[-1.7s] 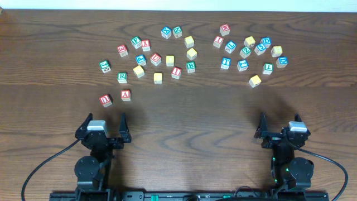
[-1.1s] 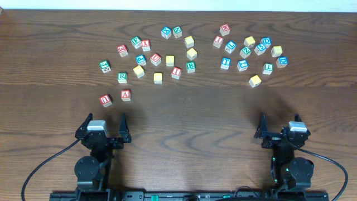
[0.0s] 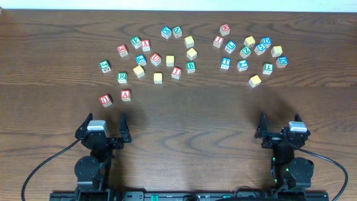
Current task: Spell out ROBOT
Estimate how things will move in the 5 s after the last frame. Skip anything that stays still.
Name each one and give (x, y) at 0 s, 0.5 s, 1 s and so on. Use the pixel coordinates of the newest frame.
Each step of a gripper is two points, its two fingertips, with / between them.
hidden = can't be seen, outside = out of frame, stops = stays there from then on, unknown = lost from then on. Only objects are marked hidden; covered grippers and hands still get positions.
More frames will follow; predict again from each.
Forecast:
robot's left gripper: (93, 114)/(123, 114) (93, 114)/(123, 114) (93, 114)/(123, 114) (93, 114)/(123, 114) (94, 114)/(124, 114) (88, 92)/(120, 90) (79, 59)/(115, 57) (80, 55)/(116, 54) (84, 58)/(117, 57) (96, 63)/(125, 62) (96, 63)/(123, 62)

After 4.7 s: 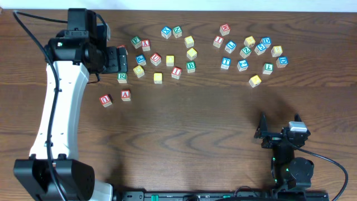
robot's left gripper: (97, 64)/(125, 63) (98, 68)/(124, 67) (102, 76)/(126, 75) (106, 82)/(129, 81) (106, 80)/(131, 80) (107, 80)/(132, 80) (101, 73)/(126, 72) (105, 75)/(129, 74) (107, 73)/(129, 73) (113, 76)/(134, 77) (117, 75)/(138, 76)

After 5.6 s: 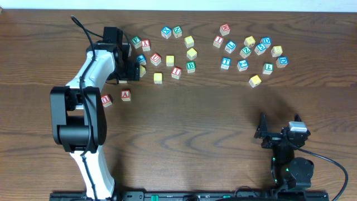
robot's left gripper: (117, 75)/(136, 76) (114, 75)/(131, 76) (115, 75)/(130, 76) (115, 75)/(130, 76) (116, 76)/(130, 77) (117, 76)/(128, 76) stops

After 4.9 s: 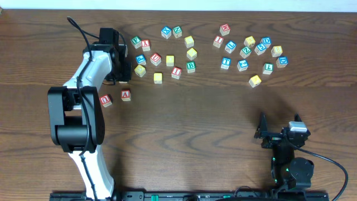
robot's left gripper: (119, 76)/(126, 77) (119, 76)/(126, 77) (120, 77)/(126, 77) (119, 77)/(125, 77) (111, 56)/(118, 57) (122, 62)/(130, 63) (139, 89)/(146, 90) (151, 108)/(157, 109) (153, 110)/(159, 110) (153, 107)/(160, 108) (154, 111)/(160, 111)

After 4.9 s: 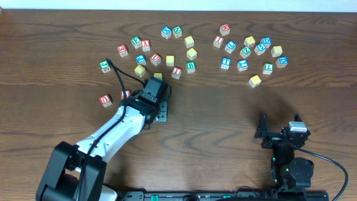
robot's left gripper: (153, 111)/(160, 111) (154, 111)/(160, 112) (154, 111)/(160, 112) (154, 111)/(160, 112) (152, 111)/(162, 112) (152, 111)/(162, 112) (155, 96)/(168, 97) (152, 57)/(169, 59) (134, 59)/(151, 60) (137, 66)/(154, 66) (142, 74)/(158, 75)

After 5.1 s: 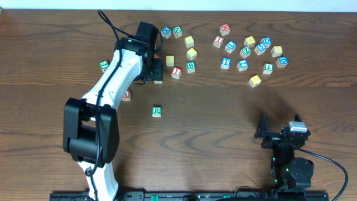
robot's left gripper: (142, 75)/(158, 76) (144, 73)/(160, 74) (146, 78)/(162, 79) (152, 76)/(167, 77) (153, 76)/(167, 78) (151, 74)/(165, 76) (152, 77)/(165, 78) (153, 78)/(164, 80) stops

